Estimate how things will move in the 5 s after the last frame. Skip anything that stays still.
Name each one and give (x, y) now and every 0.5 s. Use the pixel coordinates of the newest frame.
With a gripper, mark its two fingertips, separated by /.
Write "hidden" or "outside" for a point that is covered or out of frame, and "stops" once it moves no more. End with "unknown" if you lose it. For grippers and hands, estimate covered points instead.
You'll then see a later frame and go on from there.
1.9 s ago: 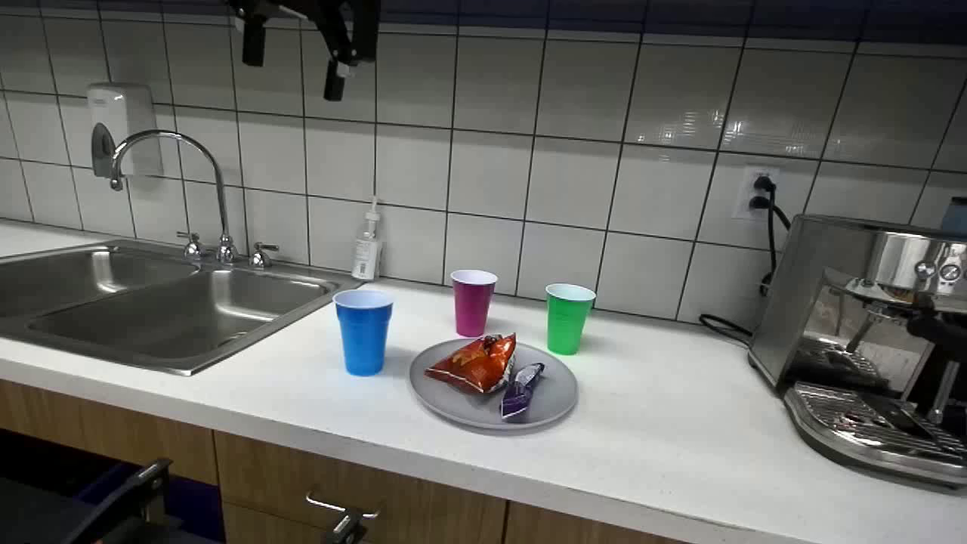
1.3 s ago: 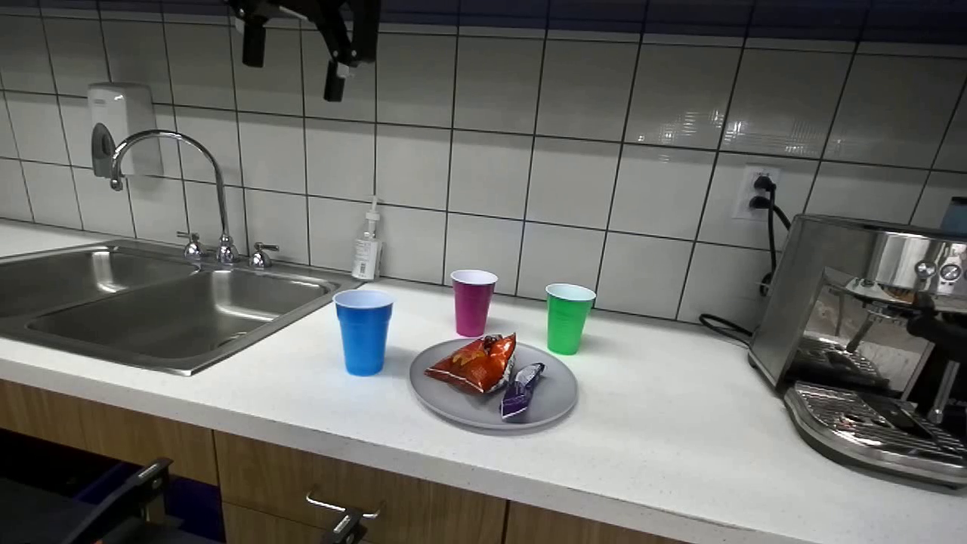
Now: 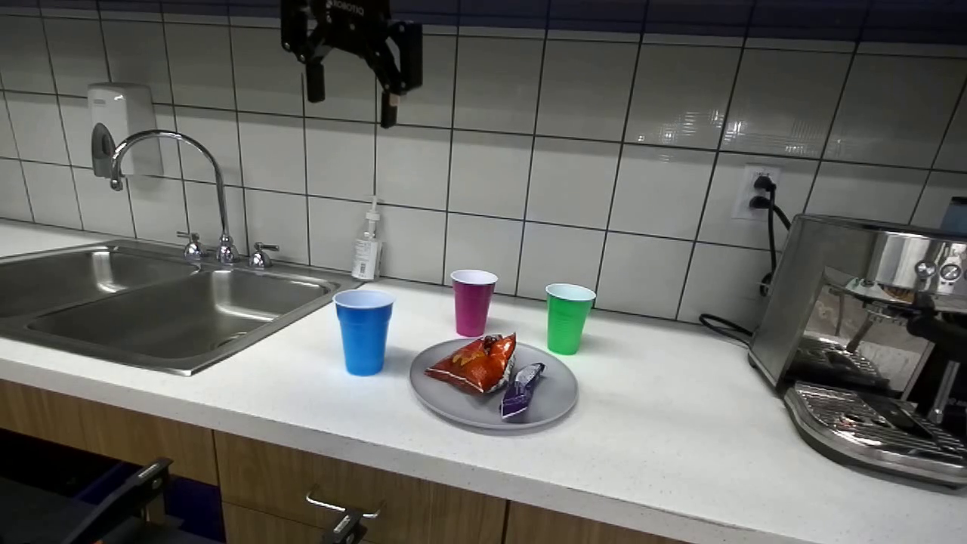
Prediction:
gripper: (388, 125)/(320, 103) (417, 149)/(350, 132) (435, 182)/(373, 165) (450, 219)/(393, 202) (470, 249)/(415, 235) (482, 272)/(428, 259) (489, 292)/(437, 280) (499, 312)/(448, 300) (497, 329)/(448, 317) (494, 338)/(448, 327) (500, 345)/(455, 334)

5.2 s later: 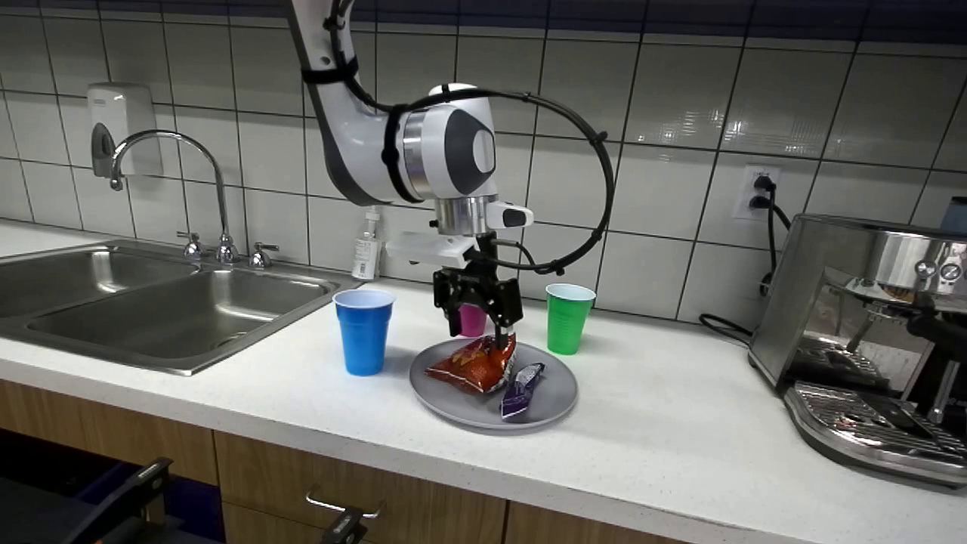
orange chip bag: (476, 364) (476, 364) (478, 358) (480, 352) (485, 333) (509, 320) (553, 320) (595, 330) (638, 340) (675, 354) (700, 376)
gripper: (501, 347)/(456, 336) (495, 351)/(463, 343) (483, 350)/(476, 349) (479, 347)/(479, 347) (478, 318)/(477, 318) (500, 304)/(500, 304) (549, 303)/(548, 303) (598, 303)/(597, 303) (638, 317)/(637, 317) (671, 338)/(670, 338) (694, 360)/(694, 360)

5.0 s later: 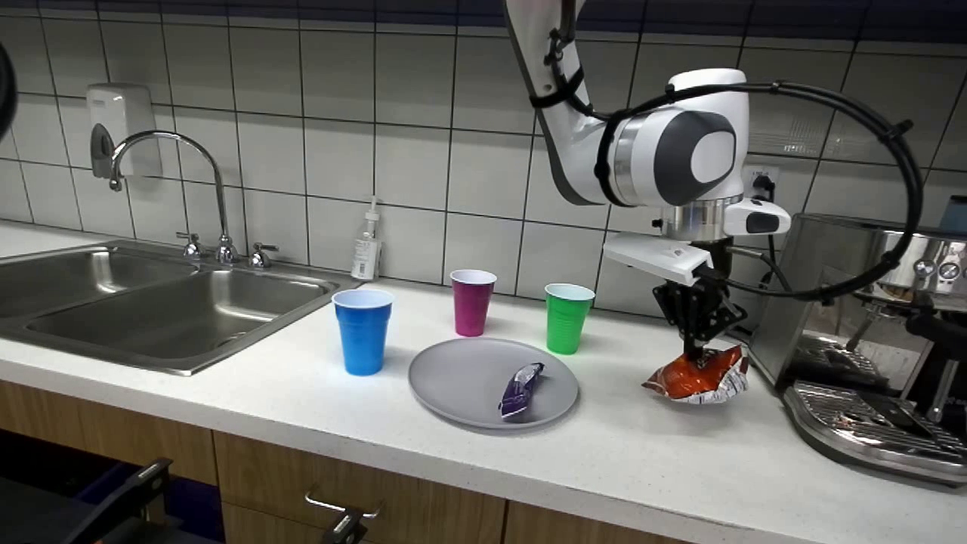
orange chip bag: (700, 376) (702, 398) (701, 407) stops
gripper: (694, 360)/(694, 360) (704, 381)/(703, 380) (717, 391)/(703, 384) (741, 377)/(696, 356) (742, 357)/(684, 330) (715, 354)/(654, 323) (661, 353)/(600, 323) (610, 353)/(551, 328) (578, 354)/(520, 333) (563, 364)/(508, 344) (561, 384)/(506, 362)

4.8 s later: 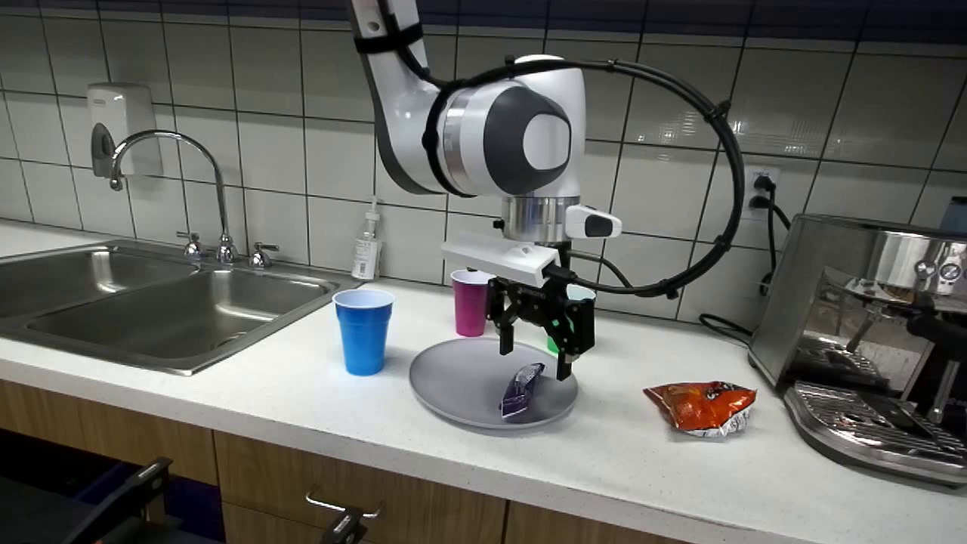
purple snack bar: (521, 390) (521, 390) (521, 390) (521, 390) (521, 390) (523, 391) (528, 393) (533, 389) (539, 371) (550, 358) (577, 360)
gripper: (562, 377)/(507, 355) (559, 387)/(504, 366) (544, 376)/(494, 359) (548, 382)/(498, 365) (548, 388)/(499, 371) (540, 393)/(506, 381) (529, 391)/(523, 389) (531, 390)/(529, 389) (537, 371)/(535, 370) (548, 356)/(546, 355) (576, 356)/(574, 355)

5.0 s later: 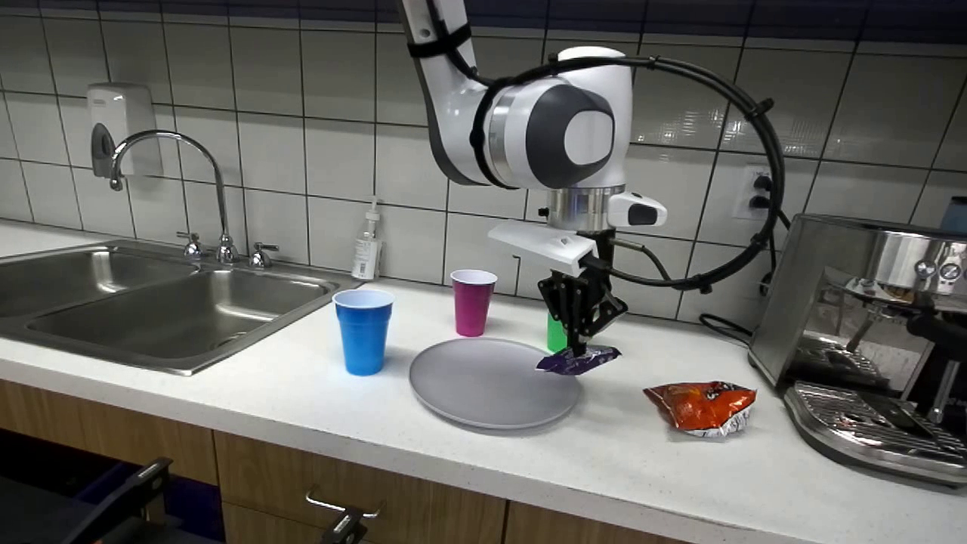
purple snack bar: (577, 360) (586, 394) (595, 428) stops
gripper: (576, 356)/(574, 355) (617, 350)/(615, 349) (639, 351)/(636, 350) (637, 337)/(635, 335) (623, 317)/(620, 316) (601, 301)/(599, 300) (595, 301)/(586, 297) (605, 300)/(572, 288) (601, 301)/(560, 286) (599, 307)/(559, 292) (601, 314)/(562, 298)

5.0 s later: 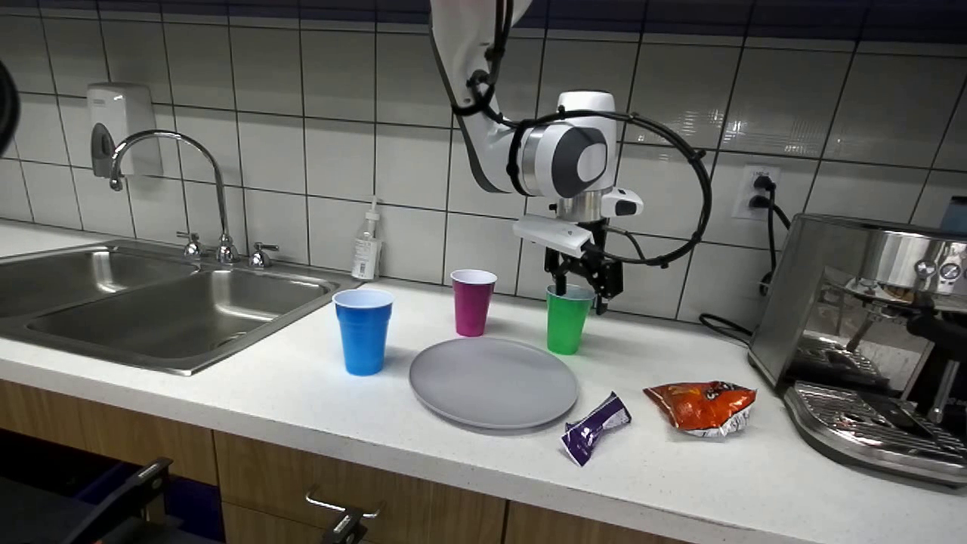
green plastic cup: (568, 319) (568, 319) (565, 318) (568, 315) (574, 309) (570, 308) (566, 313) (559, 325) (548, 340) (544, 345) (541, 351)
gripper: (601, 314)/(562, 298) (595, 316)/(570, 306) (583, 313)/(581, 312) (586, 309)/(584, 308) (594, 300)/(593, 299) (591, 300)/(589, 299) (588, 302)/(586, 301) (584, 318)/(582, 317) (573, 331)/(571, 330) (568, 336)/(565, 335) (565, 340)/(563, 339)

